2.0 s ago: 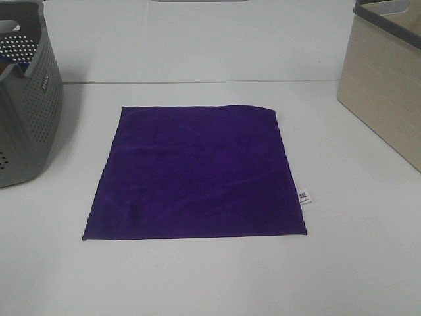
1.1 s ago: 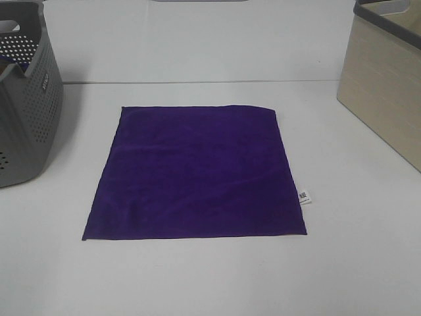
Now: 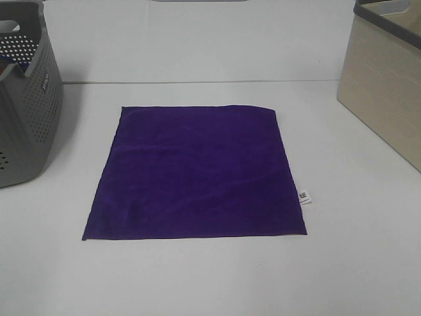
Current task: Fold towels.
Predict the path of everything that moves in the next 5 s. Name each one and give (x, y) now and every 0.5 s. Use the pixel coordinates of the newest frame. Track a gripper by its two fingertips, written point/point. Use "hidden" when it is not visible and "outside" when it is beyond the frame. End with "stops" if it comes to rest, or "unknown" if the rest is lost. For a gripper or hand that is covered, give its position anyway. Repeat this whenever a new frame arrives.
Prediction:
left gripper: outside outside outside outside outside (33, 186)/(4, 198) (71, 202)/(25, 213) (85, 204)/(41, 216) (100, 207)/(57, 219) (128, 206)/(87, 217) (162, 210)/(132, 211)
right gripper: outside outside outside outside outside (344, 140)/(392, 155) (327, 158)/(360, 184) (311, 170)/(344, 197) (296, 182)/(329, 209) (275, 195)/(306, 223) (268, 225)/(287, 227)

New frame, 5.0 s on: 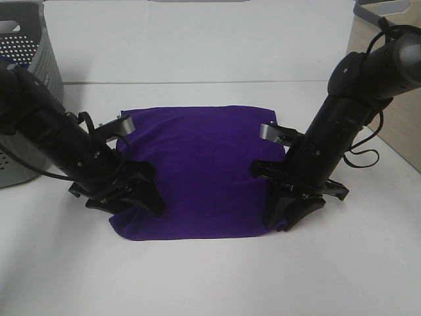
purple towel: (199, 173) (196, 178) (192, 163) (188, 147) (184, 131) (185, 135) (185, 136) (185, 136) (185, 136) (200, 134) (189, 127)
grey perforated basket: (25, 95) (25, 95) (25, 95) (25, 95) (25, 95) (25, 95) (25, 95) (19, 90) stops
left gripper: (162, 210)/(132, 211) (143, 233)/(134, 233) (138, 197)/(130, 197) (134, 156)/(126, 157) (130, 116)/(122, 117) (130, 116)/(96, 113) (124, 138)/(84, 136) (121, 130)/(87, 143) (126, 126)/(95, 144) (157, 142)/(143, 142) (140, 113)/(134, 113)
right gripper: (268, 225)/(287, 227) (275, 220)/(281, 222) (268, 184)/(274, 185) (261, 146)/(267, 146) (253, 109)/(259, 107) (252, 101)/(282, 97) (255, 88)/(295, 84) (256, 89)/(296, 84) (257, 90)/(297, 84) (260, 94)/(300, 89) (266, 104)/(307, 99)

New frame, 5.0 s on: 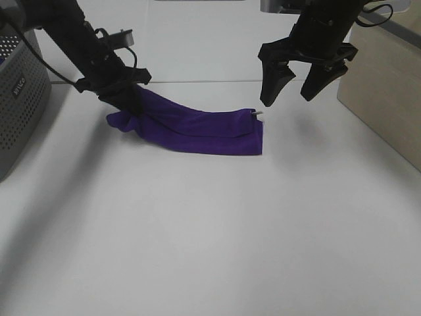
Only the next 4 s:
purple towel: (189, 127) (214, 128) (222, 128) stops
left gripper: (140, 113)/(134, 113) (200, 111)/(193, 111) (246, 111)/(230, 111) (253, 92)/(220, 91) (139, 43)/(101, 37) (23, 45)/(6, 39) outside outside outside
right gripper: (266, 104)/(307, 99) (271, 79)/(314, 73) (278, 52)/(323, 48) (287, 28)/(334, 27) (364, 11)/(416, 16) outside outside outside outside

